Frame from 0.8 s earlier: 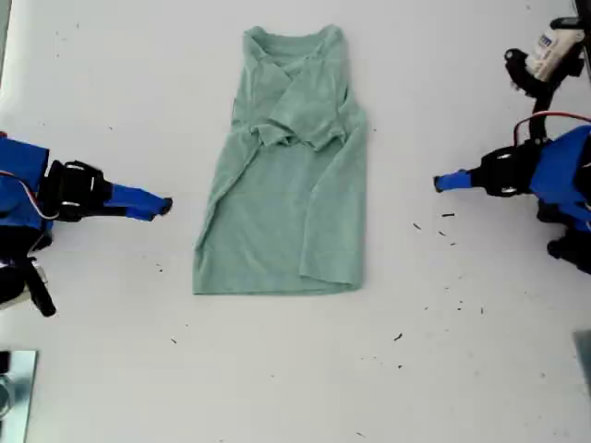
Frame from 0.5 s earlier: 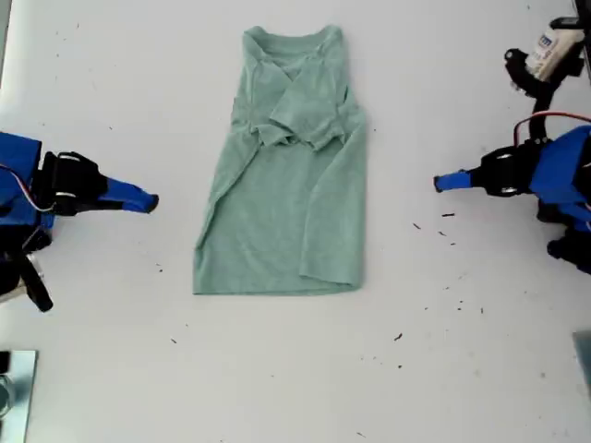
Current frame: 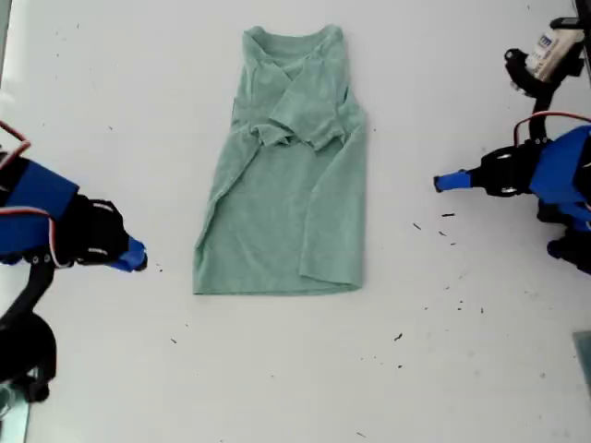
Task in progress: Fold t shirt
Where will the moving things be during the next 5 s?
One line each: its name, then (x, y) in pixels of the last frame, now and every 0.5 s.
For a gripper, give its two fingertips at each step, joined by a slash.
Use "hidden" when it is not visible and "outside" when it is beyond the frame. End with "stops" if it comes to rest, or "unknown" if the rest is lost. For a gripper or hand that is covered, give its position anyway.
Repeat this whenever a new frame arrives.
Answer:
robot's left gripper: (139, 270)/(139, 270) (164, 276)/(189, 278) (179, 254)/(206, 257) (196, 249)/(201, 250) (191, 235)/(191, 235) (272, 248)/(273, 249) (280, 244)/(306, 250) (160, 206)/(176, 202) (153, 215)/(158, 213) (169, 245)/(188, 243) (219, 278)/(246, 285)
robot's right gripper: (460, 177)/(446, 181) (460, 177)/(446, 181) (460, 177)/(446, 181) (460, 177)/(446, 181) (460, 177)/(446, 181) (460, 177)/(446, 181) (460, 177)/(446, 181) (462, 173)/(447, 176) (461, 178)/(452, 177) (417, 222)/(388, 226) (360, 268)/(320, 281)

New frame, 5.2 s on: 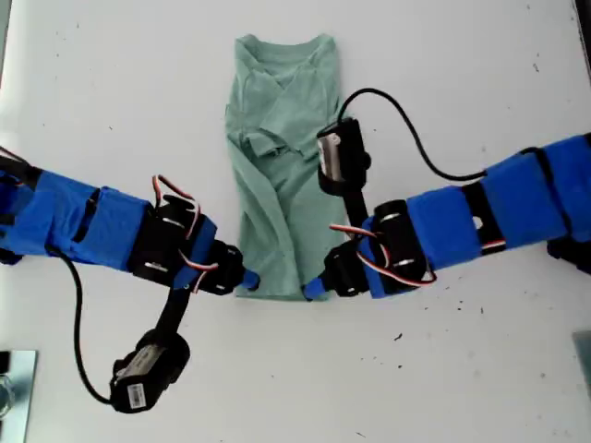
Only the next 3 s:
green t-shirt: (289, 166) (289, 167) (284, 203) (281, 200) (282, 169) (279, 158) (278, 166)
robot's left gripper: (223, 278)/(250, 285) (252, 275)/(259, 277) (264, 294)/(265, 294) (262, 327)/(263, 327) (275, 147)/(276, 147) (194, 68)/(224, 59) (164, 155)/(172, 151)
robot's right gripper: (354, 272)/(316, 285) (342, 272)/(325, 278) (335, 283)/(333, 285) (322, 292)/(320, 294) (308, 132)/(306, 133) (401, 31)/(335, 29) (481, 123)/(461, 116)

